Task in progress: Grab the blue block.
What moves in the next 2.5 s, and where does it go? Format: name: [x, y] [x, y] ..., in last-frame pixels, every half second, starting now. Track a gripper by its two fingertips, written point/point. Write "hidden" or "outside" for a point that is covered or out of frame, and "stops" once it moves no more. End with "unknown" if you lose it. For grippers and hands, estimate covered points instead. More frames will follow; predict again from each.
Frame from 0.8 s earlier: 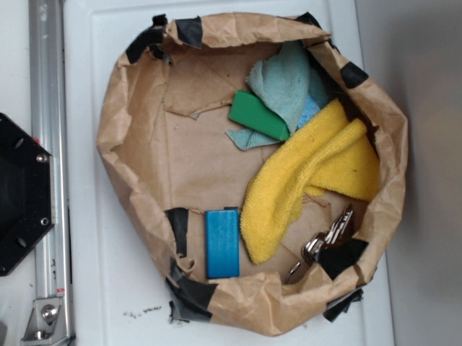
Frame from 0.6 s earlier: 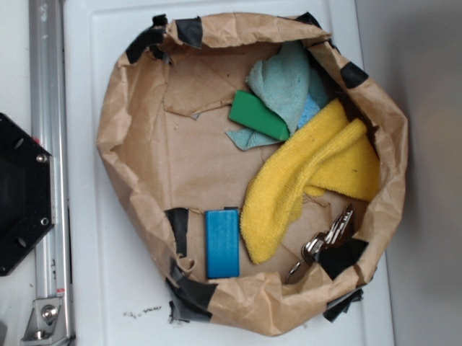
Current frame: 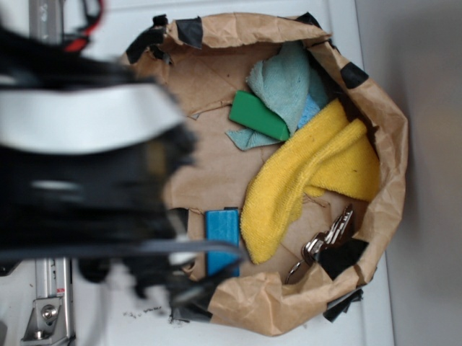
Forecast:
yellow cloth: [308, 175] [308, 175] [308, 175] [310, 175] [318, 174] [325, 174]
black robot gripper: [148, 137]/[170, 234] [218, 123]/[260, 216] [208, 159]/[258, 249] [216, 193]/[250, 270] [233, 186]/[257, 244] [249, 178]/[264, 218]

